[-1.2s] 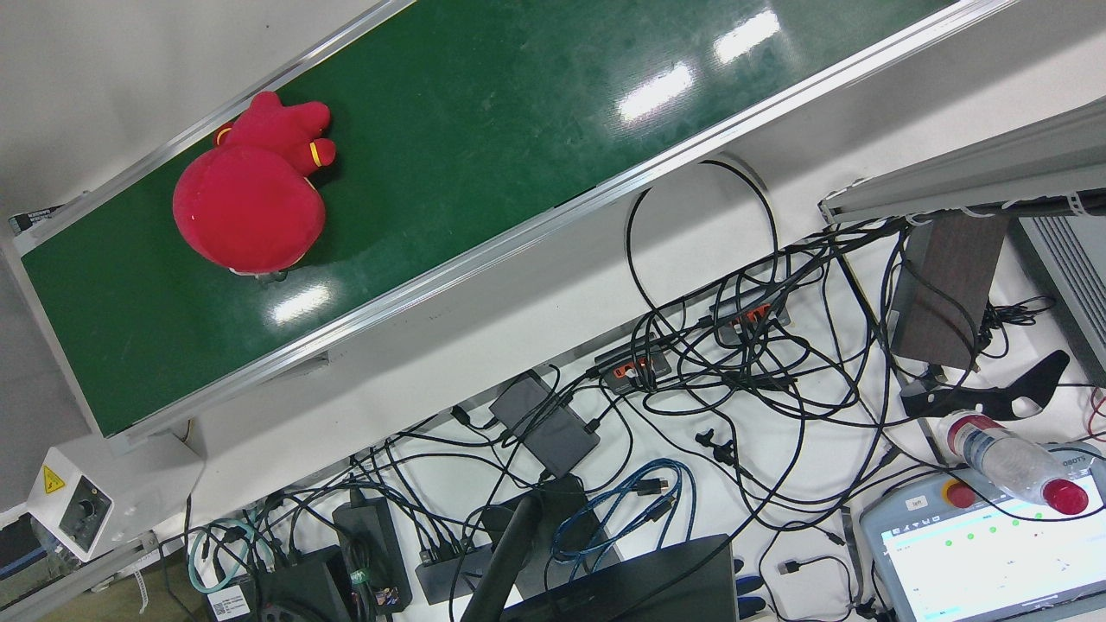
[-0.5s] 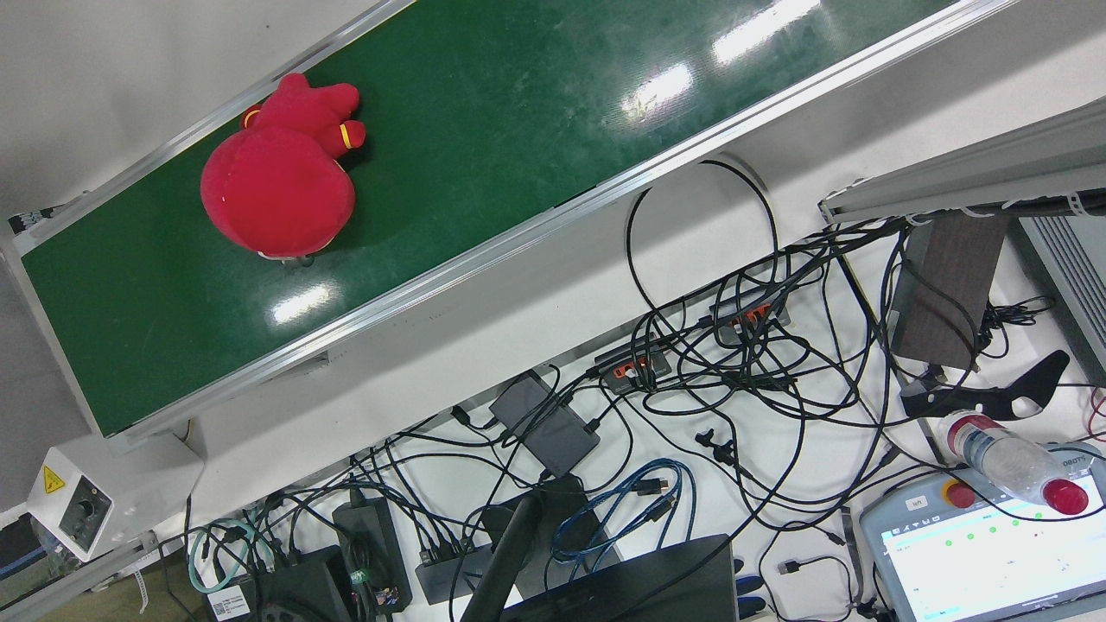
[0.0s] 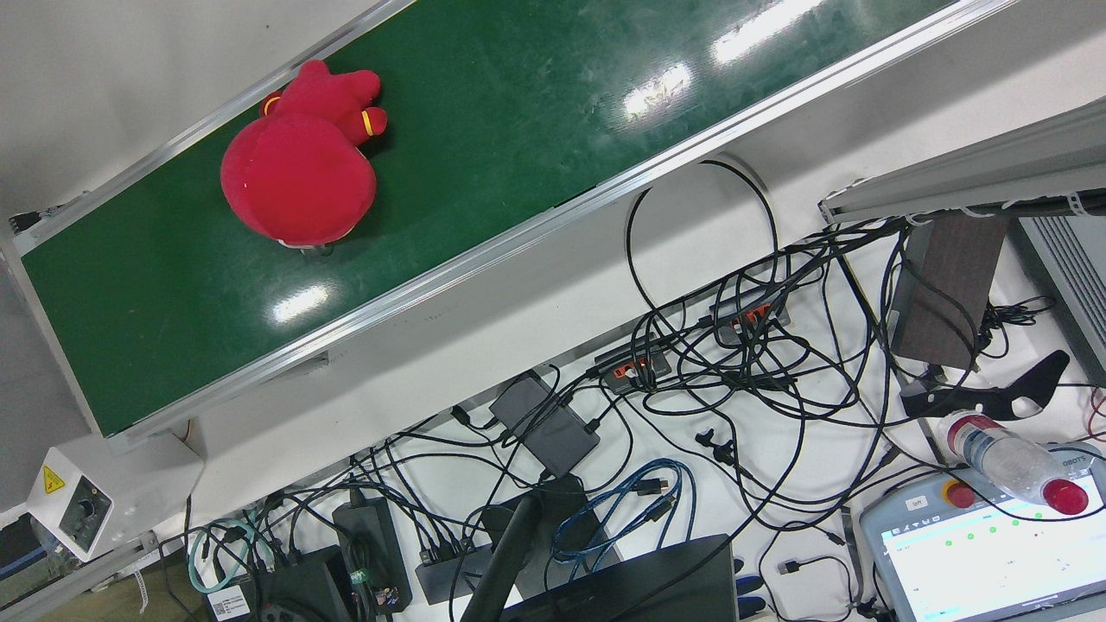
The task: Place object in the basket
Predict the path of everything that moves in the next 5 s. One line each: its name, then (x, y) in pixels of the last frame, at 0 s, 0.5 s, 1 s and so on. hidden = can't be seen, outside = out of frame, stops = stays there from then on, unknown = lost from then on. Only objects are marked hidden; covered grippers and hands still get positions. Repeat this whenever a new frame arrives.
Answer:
red plush toy: (302, 159) (325, 146) (347, 134) (370, 121) (393, 106) (418, 91) (443, 77) (467, 62) (492, 47) (518, 32) (544, 19)

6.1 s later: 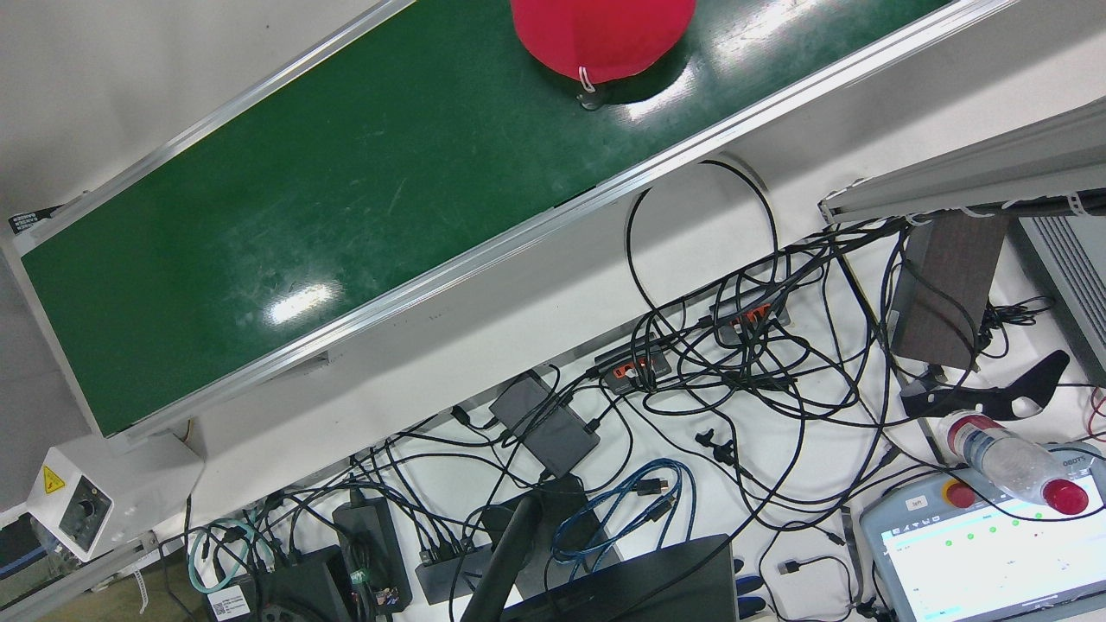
red plush toy: (605, 0) (629, 0) (657, 0) (684, 0) (709, 0) (733, 0) hidden hidden hidden hidden hidden

